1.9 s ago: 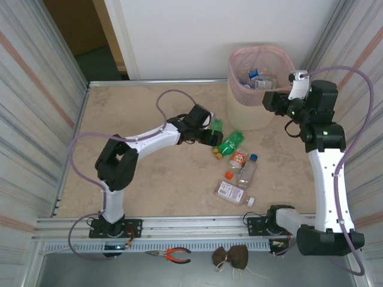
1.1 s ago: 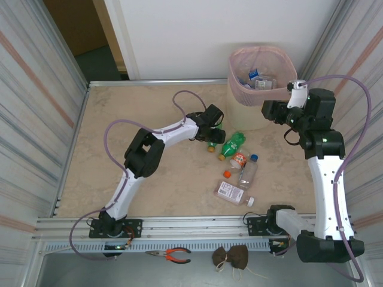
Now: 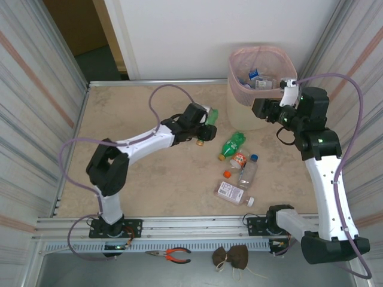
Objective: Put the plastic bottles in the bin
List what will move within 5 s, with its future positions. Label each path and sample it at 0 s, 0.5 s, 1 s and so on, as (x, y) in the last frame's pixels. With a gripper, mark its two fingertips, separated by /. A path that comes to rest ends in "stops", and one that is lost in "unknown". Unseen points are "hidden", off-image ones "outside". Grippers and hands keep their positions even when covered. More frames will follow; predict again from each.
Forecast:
pale green plastic bottle: (208, 124) (208, 117) (207, 114) (208, 117) (208, 118) (211, 116) (238, 83) (269, 58) (280, 58) (271, 72) (264, 80)
robot's left gripper: (202, 128)/(213, 132) (202, 119)/(212, 126) (206, 116)/(212, 129) (209, 121)/(211, 137) (210, 122)/(212, 138) (208, 118)/(211, 139) (203, 118)/(208, 140) (199, 121)/(205, 142) (199, 123)/(205, 144) (198, 121)/(204, 140) (197, 121)/(204, 139)
robot's right gripper: (255, 100)/(266, 100) (235, 101)/(246, 98) (217, 106)/(225, 95) (209, 121)/(214, 101) (200, 120)/(205, 106) (201, 118)/(206, 104) (222, 87)/(234, 76) (266, 44)/(281, 42) (272, 49)/(286, 49) (258, 72)/(270, 72) (258, 67)/(273, 66)

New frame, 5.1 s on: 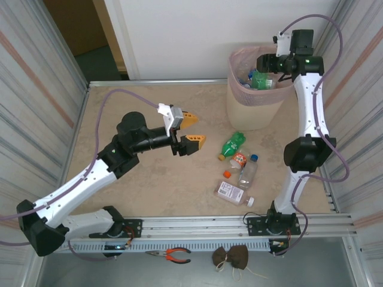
bright green plastic bottle: (232, 145) (232, 145) (232, 145) (232, 145) (232, 145) (232, 145) (232, 145) (231, 143) (227, 132) (227, 124) (229, 117)
robot's left gripper: (198, 121)/(205, 138) (205, 125)/(210, 139) (204, 125)/(211, 139) (208, 129)/(215, 140) (218, 139)/(226, 148) (217, 152)/(225, 160) (219, 157)/(225, 162) (219, 156)/(223, 160) (213, 147)/(217, 151) (215, 141)/(217, 145) (220, 136)/(221, 141)
robot's right gripper: (260, 63)/(275, 62) (260, 60)/(270, 59) (253, 70)/(259, 70) (260, 61)/(267, 61) (272, 78)/(281, 79) (277, 98)/(287, 98) (278, 103)/(287, 103) (277, 104)/(287, 104) (267, 109)/(275, 110) (243, 106)/(252, 108) (238, 98)/(246, 97)

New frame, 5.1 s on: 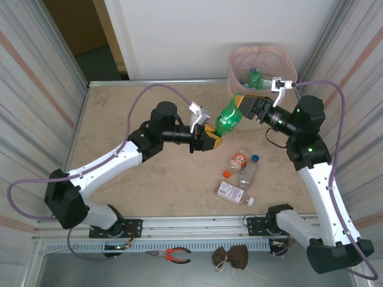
bright green plastic bottle: (229, 116) (230, 115) (235, 106) (241, 97) (248, 86) (253, 78) (248, 78) (243, 78) stops
robot's left gripper: (220, 136)/(222, 141) (221, 135)/(222, 141) (216, 127)/(219, 139) (208, 126)/(212, 138) (206, 128)/(211, 140) (204, 130)/(209, 142) (203, 131)/(208, 142) (202, 131)/(207, 142) (208, 138)/(214, 147) (222, 152)/(229, 163) (221, 163)/(229, 173)
robot's right gripper: (237, 97)/(245, 96) (237, 96)/(244, 95) (244, 87)/(251, 86) (266, 48)/(278, 48) (261, 42)/(274, 40) (244, 66)/(256, 64) (238, 70)/(251, 68) (238, 65)/(253, 63) (247, 68)/(263, 66) (260, 90)/(277, 89) (268, 102)/(286, 101)

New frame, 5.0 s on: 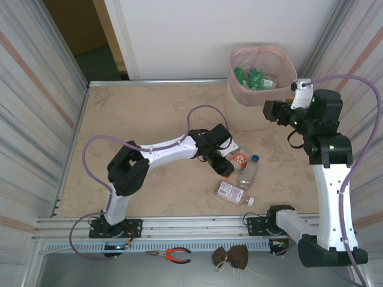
clear bottle with orange label and cap: (238, 162) (238, 162) (237, 161) (236, 155) (234, 134) (237, 123) (237, 119) (238, 116) (238, 114) (244, 101) (264, 74)
robot's left gripper: (221, 163)/(229, 173) (223, 171)/(231, 179) (223, 172)/(228, 177) (222, 168)/(226, 172) (219, 147)/(223, 152) (226, 141)/(229, 146) (226, 136)/(230, 141) (227, 136)/(230, 141) (226, 135)/(231, 142) (218, 132)/(225, 142) (212, 132)/(220, 142)
robot's right gripper: (268, 102)/(286, 101) (269, 104)/(286, 103) (268, 105)/(286, 104) (268, 106)/(285, 105) (259, 106)/(271, 109) (253, 100)/(263, 105) (243, 101)/(251, 105) (241, 100)/(249, 105) (240, 101)/(247, 104) (246, 83)/(255, 85) (270, 48)/(284, 48)

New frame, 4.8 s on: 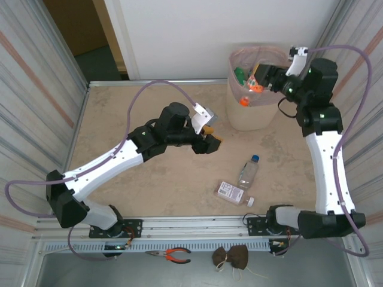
clear bottle with orange label and cap: (255, 85) (276, 59) (275, 68) (274, 78) (271, 83) (270, 85) stops
robot's left gripper: (214, 132)/(222, 142) (210, 132)/(218, 142) (209, 133)/(216, 142) (208, 133)/(216, 142) (208, 134)/(216, 142) (209, 134)/(216, 143) (209, 140)/(216, 149) (224, 165)/(222, 181) (230, 181)/(222, 200) (229, 183)/(222, 200) (229, 183)/(224, 196)
robot's right gripper: (258, 66)/(269, 67) (274, 41)/(289, 40) (268, 54)/(282, 51) (263, 59)/(280, 56) (267, 58)/(279, 56) (263, 80)/(269, 79) (265, 70)/(272, 70) (270, 83)/(278, 83) (270, 105)/(279, 105) (269, 111)/(279, 111) (270, 112)/(279, 112)

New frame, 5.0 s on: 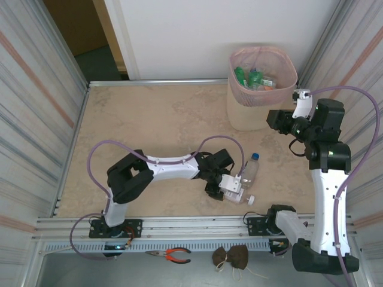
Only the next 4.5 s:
square bottle with white label and cap: (234, 193) (238, 178) (230, 159) (221, 140) (212, 120) (212, 118) (212, 117) (234, 86) (252, 63) (263, 57)
robot's left gripper: (228, 183)/(223, 196) (230, 167)/(227, 183) (218, 139)/(223, 154) (201, 122)/(210, 134) (200, 123)/(210, 135) (200, 121)/(210, 133) (200, 121)/(210, 133) (196, 120)/(208, 135) stops
robot's right gripper: (270, 112)/(279, 112) (270, 108)/(279, 109) (257, 102)/(264, 102) (228, 103)/(237, 104) (222, 100)/(231, 101) (221, 100)/(230, 101) (222, 100)/(228, 100) (243, 67)/(249, 69) (282, 37)/(287, 41) (284, 42)/(288, 48)

